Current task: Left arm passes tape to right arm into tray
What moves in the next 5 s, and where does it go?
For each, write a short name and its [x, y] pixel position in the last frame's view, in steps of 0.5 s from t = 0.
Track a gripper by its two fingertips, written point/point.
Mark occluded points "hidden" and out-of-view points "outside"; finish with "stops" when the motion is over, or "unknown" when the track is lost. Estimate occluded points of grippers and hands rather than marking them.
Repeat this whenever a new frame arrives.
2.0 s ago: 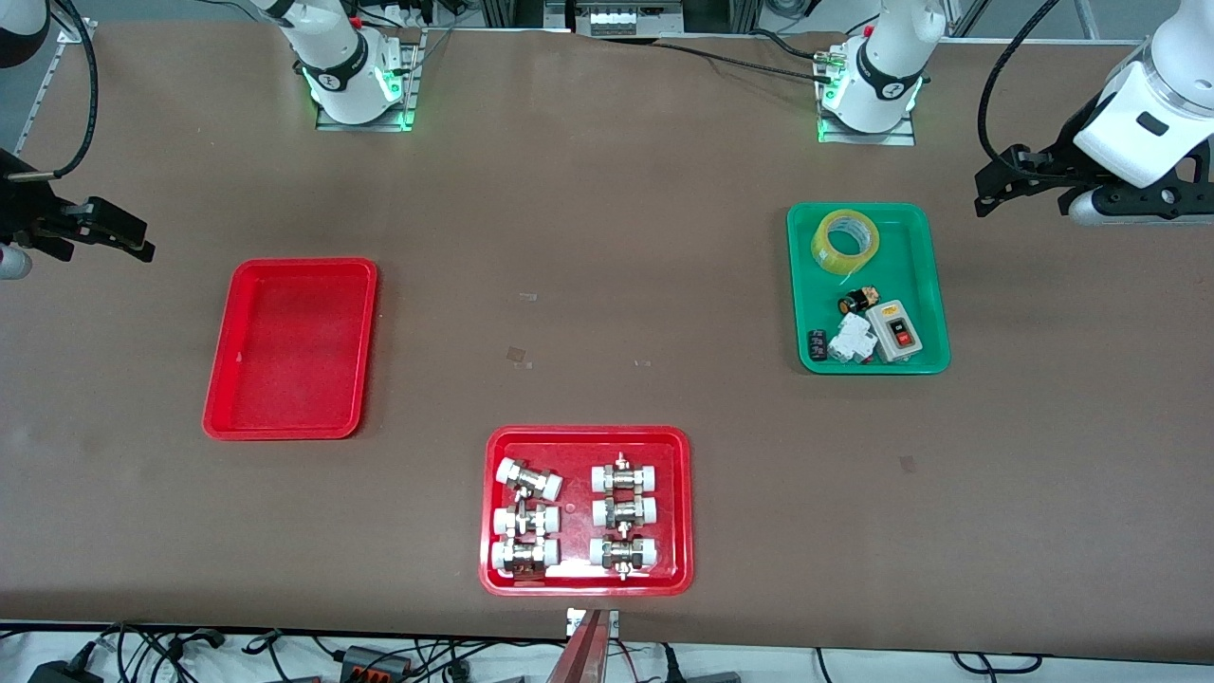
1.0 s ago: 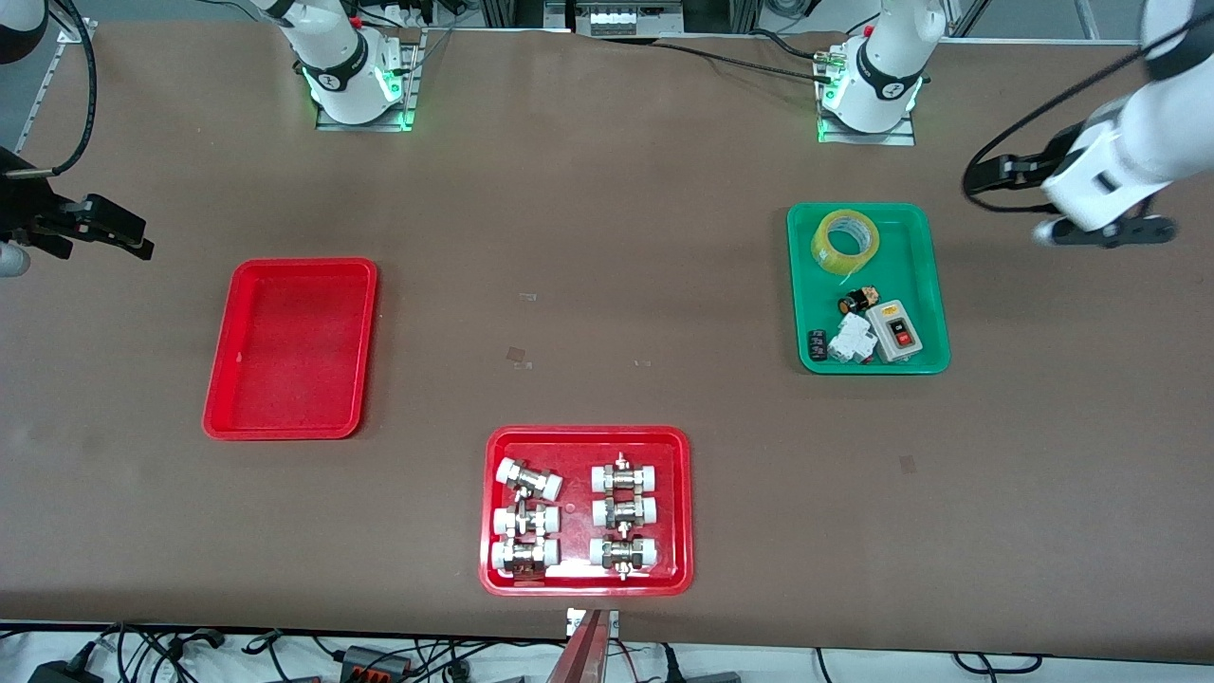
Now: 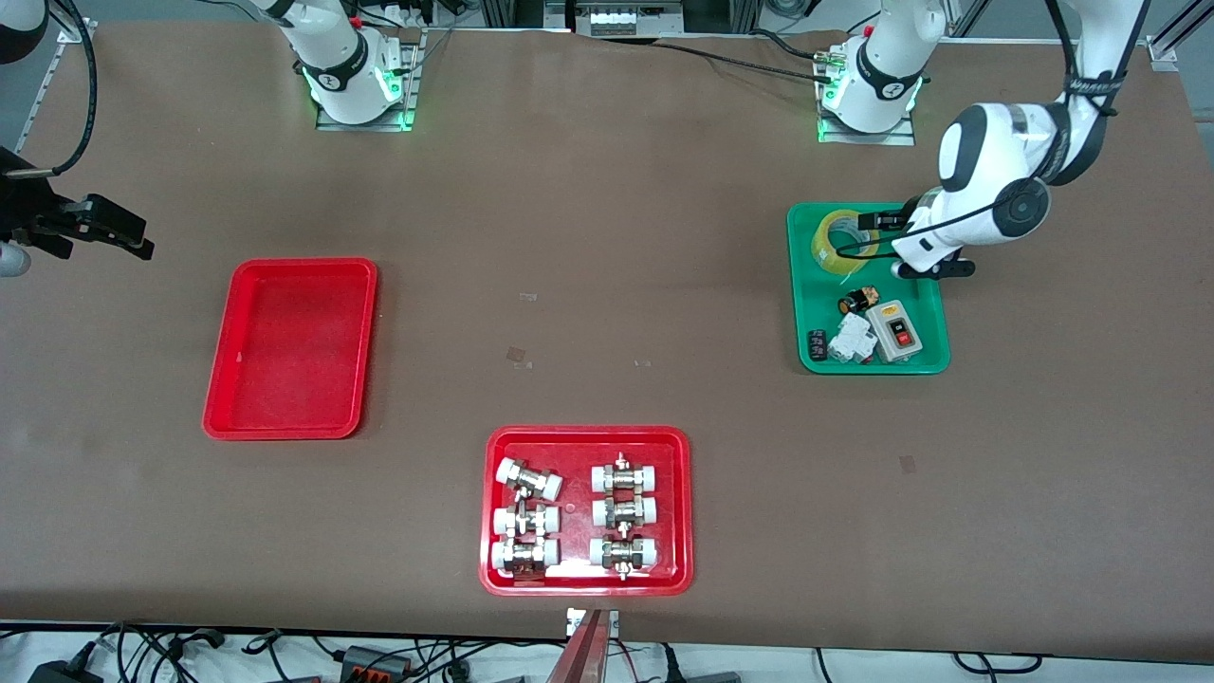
yellow tape roll: [846, 241] [846, 240] [844, 237] [844, 235] [830, 243] [716, 220] [601, 197] [564, 197] [565, 207] stops
robot's left gripper: [863, 223]/[910, 221] [851, 228]/[894, 224] [860, 230]/[872, 228] [863, 230]/[874, 229] [849, 238]/[861, 239] [708, 216]/[720, 220] [605, 183]/[617, 186] [585, 200]/[598, 203] [587, 203]/[600, 206] stops
robot's right gripper: [71, 252]/[146, 253] [71, 252]/[146, 253] [71, 252]/[146, 253] [71, 252]/[146, 253] [76, 239]/[151, 240] [146, 245]/[211, 241] [307, 269]/[356, 251] [448, 238]/[500, 213] [486, 234]/[535, 208] [500, 229]/[550, 202] [513, 227]/[562, 201]

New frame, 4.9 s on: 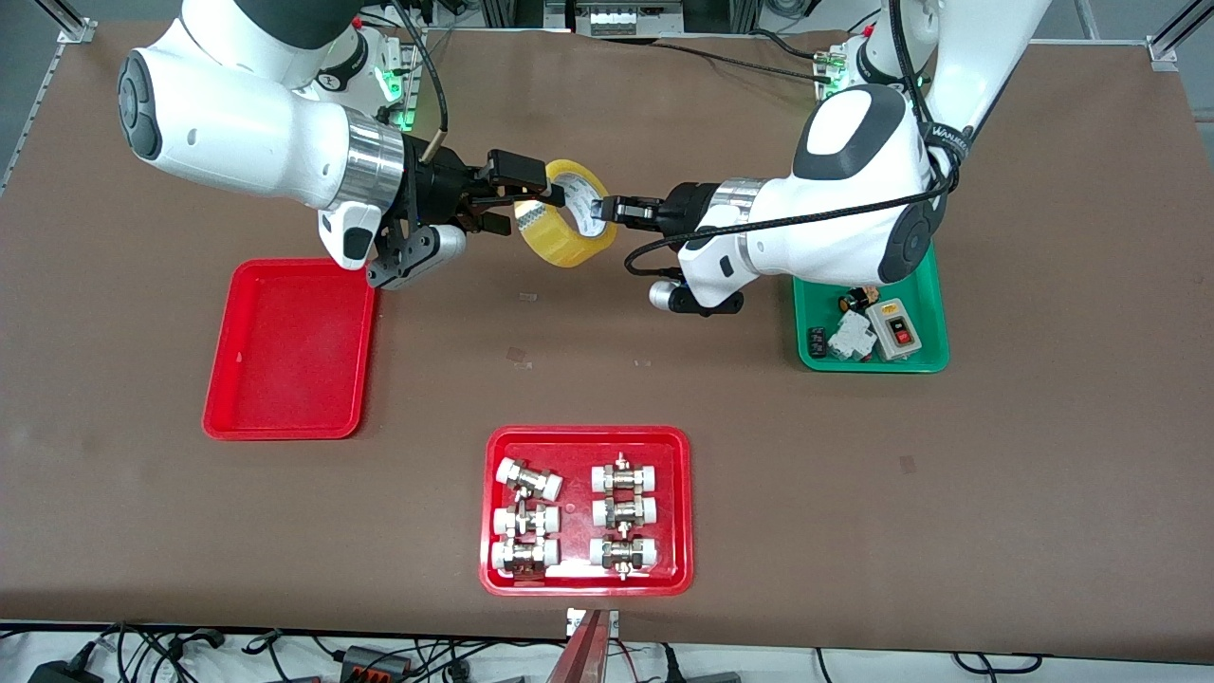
yellow tape roll: [565, 212] [568, 212] [571, 211] [562, 225] [439, 315] [306, 352] [289, 353] [287, 347] stops
robot's left gripper: [593, 209]/[605, 211] [598, 208]/[610, 210] [599, 208]/[611, 211] [630, 220]/[671, 226] [798, 275]/[850, 285] [920, 289]/[983, 313] [991, 244]/[1072, 267] [992, 211]/[1070, 224] [983, 192]/[1062, 203] [992, 202]/[1068, 204] [993, 207]/[1069, 207]
robot's right gripper: [511, 226]/[562, 199] [527, 226]/[561, 208] [533, 223]/[561, 208] [532, 230]/[560, 214] [403, 326]/[424, 321] [264, 357]/[277, 362] [257, 357]/[265, 359] [271, 351]/[278, 353] [263, 346]/[277, 349] [241, 348]/[270, 347] [210, 359]/[252, 356]

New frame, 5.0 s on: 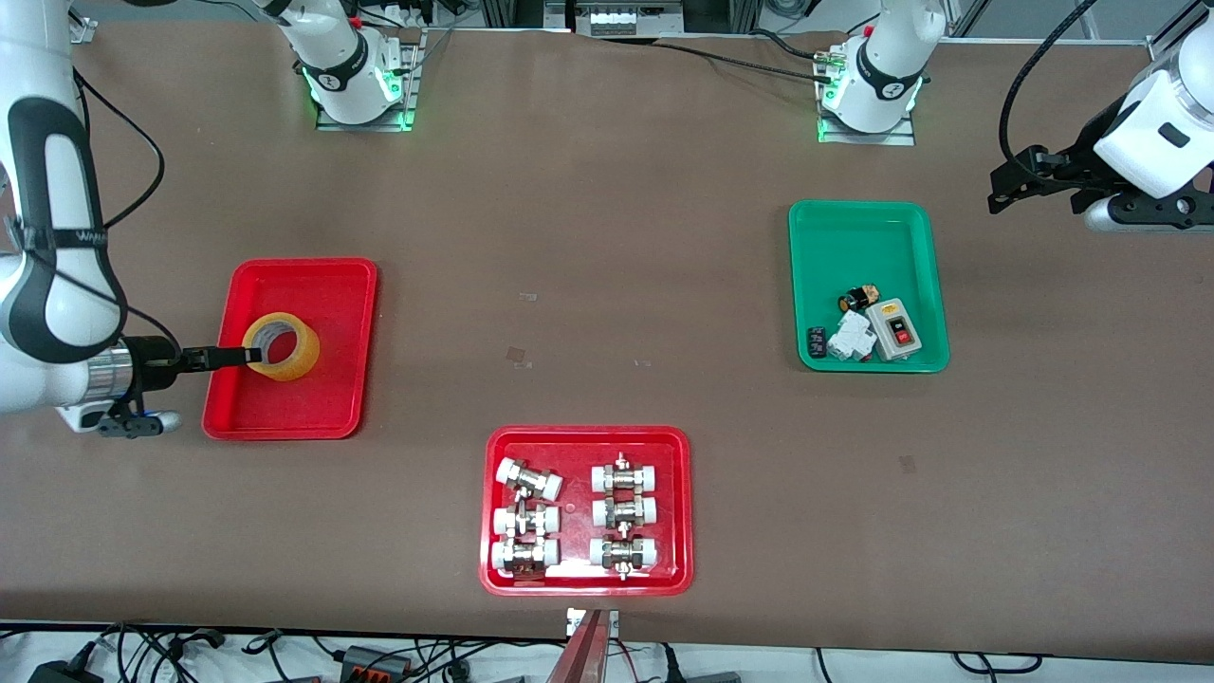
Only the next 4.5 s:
robot's right gripper: [216, 357]/[256, 354] [102, 327]/[171, 323] [37, 293]/[116, 293] [37, 309]/[118, 313] [51, 276]/[129, 279] [79, 258]/[153, 261] stops

